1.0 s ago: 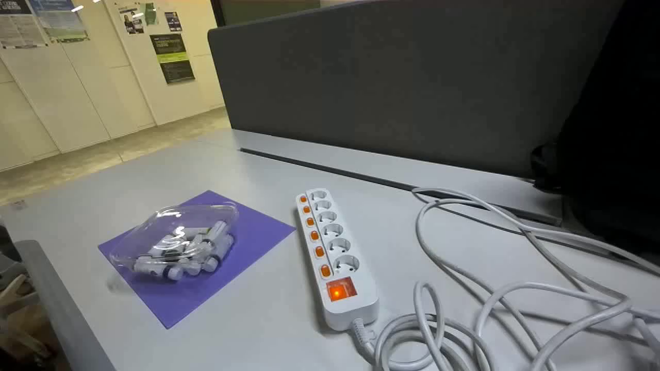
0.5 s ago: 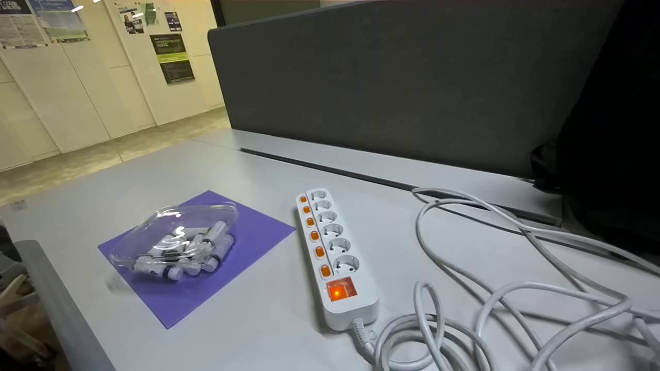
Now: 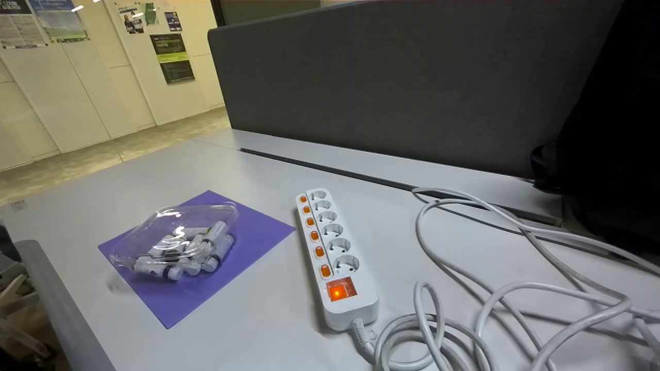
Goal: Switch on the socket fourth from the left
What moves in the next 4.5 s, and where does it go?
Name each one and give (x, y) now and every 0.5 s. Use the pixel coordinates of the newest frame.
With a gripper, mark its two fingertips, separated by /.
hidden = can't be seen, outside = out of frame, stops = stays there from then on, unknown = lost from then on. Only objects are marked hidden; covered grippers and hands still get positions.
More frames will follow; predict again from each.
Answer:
black robot gripper: outside (209, 31)/(245, 21) (245, 90)/(270, 82) (284, 153)/(297, 148) (303, 201)/(310, 197) (307, 208)/(314, 205) (306, 225)/(314, 222) (308, 230)/(316, 227) (311, 232)/(318, 229) (313, 235)/(321, 232)

